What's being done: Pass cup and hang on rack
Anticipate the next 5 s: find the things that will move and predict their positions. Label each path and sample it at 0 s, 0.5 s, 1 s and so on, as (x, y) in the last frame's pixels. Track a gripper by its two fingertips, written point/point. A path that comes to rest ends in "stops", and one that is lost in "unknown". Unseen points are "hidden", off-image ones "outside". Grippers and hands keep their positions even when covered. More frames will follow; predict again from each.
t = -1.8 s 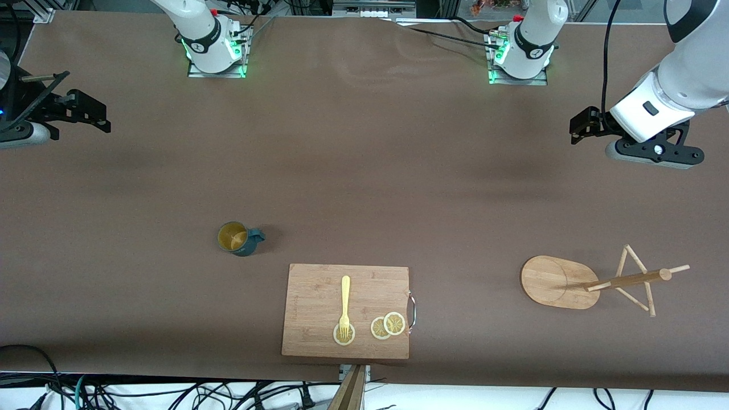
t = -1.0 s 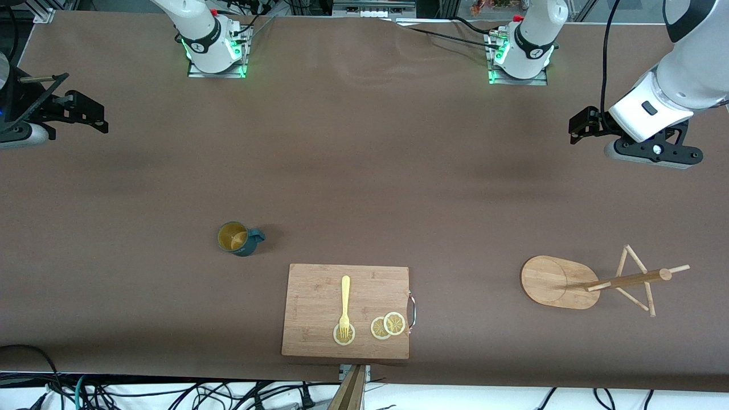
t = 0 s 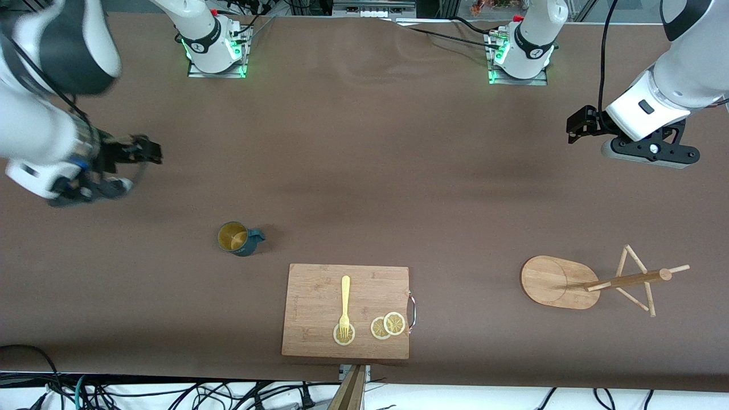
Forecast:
teal cup with yellow interior: (238, 239) (238, 239) (238, 239) (238, 239) (238, 239) (238, 239) (250, 237) (268, 233) (285, 229) (352, 205) (410, 184)
robot's left gripper: (571, 139)/(616, 146) (571, 139)/(616, 146) (571, 139)/(616, 146) (571, 139)/(616, 146) (571, 139)/(616, 146) (571, 139)/(616, 146) (571, 139)/(616, 146) (571, 139)/(616, 146) (566, 137)/(610, 145) (555, 130)/(598, 140) (543, 134)/(574, 158)
robot's right gripper: (115, 168)/(156, 159) (158, 196)/(193, 190) (172, 215)/(205, 211) (184, 224)/(217, 221) (194, 232)/(225, 228) (197, 236)/(227, 233) (215, 235)/(228, 234) (232, 233)/(233, 233) (263, 229)/(264, 229) (337, 201)/(339, 201) (396, 179)/(397, 179)

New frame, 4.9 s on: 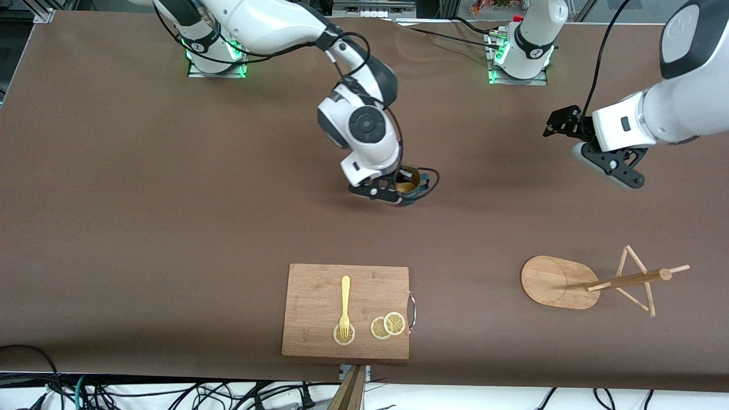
teal cup with yellow interior: (410, 183) (412, 185) (413, 186) (413, 187) (413, 187) (413, 187) (413, 187) (413, 187) (414, 188) (414, 189) (445, 190)
robot's left gripper: (547, 132)/(581, 153) (529, 151)/(550, 182) (531, 163)/(542, 198) (540, 176)/(546, 210) (506, 172)/(512, 204) (467, 171)/(471, 201) (443, 169)/(447, 197) (428, 169)/(433, 197) (425, 178)/(428, 192) (425, 182)/(426, 189) (462, 188)/(463, 195)
robot's right gripper: (390, 181)/(391, 182) (400, 178)/(401, 179) (398, 180)/(400, 180) (386, 179)/(408, 186) (340, 191)/(373, 203) (248, 205)/(287, 212) (145, 188)/(189, 189) (96, 165)/(140, 162) (83, 149)/(128, 145) (75, 134)/(120, 129) (73, 137)/(120, 132)

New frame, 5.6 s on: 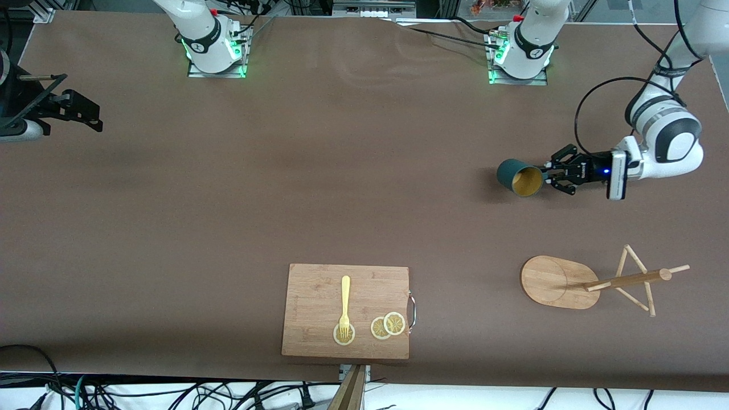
teal cup with yellow interior: (519, 178) (562, 182) (588, 199) (600, 214) (608, 225) (613, 231) (622, 239) (626, 246) (626, 250) (622, 253) (620, 254)
robot's left gripper: (533, 172)/(533, 179) (582, 172)/(581, 179) (611, 194)/(608, 198) (621, 211)/(617, 212) (624, 219)/(620, 219) (633, 225)/(628, 224) (647, 234)/(642, 233) (646, 242)/(641, 241) (647, 244)/(642, 242) (656, 245)/(642, 239) (663, 224)/(651, 220)

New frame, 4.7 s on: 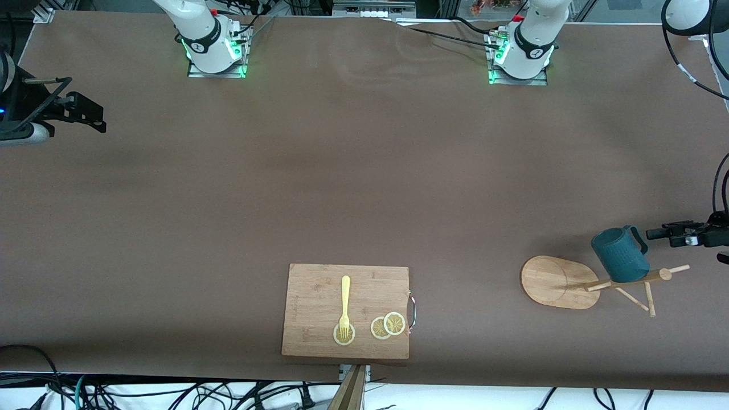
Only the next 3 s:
robot's left gripper: (667, 242)/(646, 235) (660, 211)/(655, 210) (634, 176)/(658, 183) (579, 172)/(620, 181) (590, 177)/(634, 183) (595, 175)/(640, 180) (595, 153)/(641, 159)

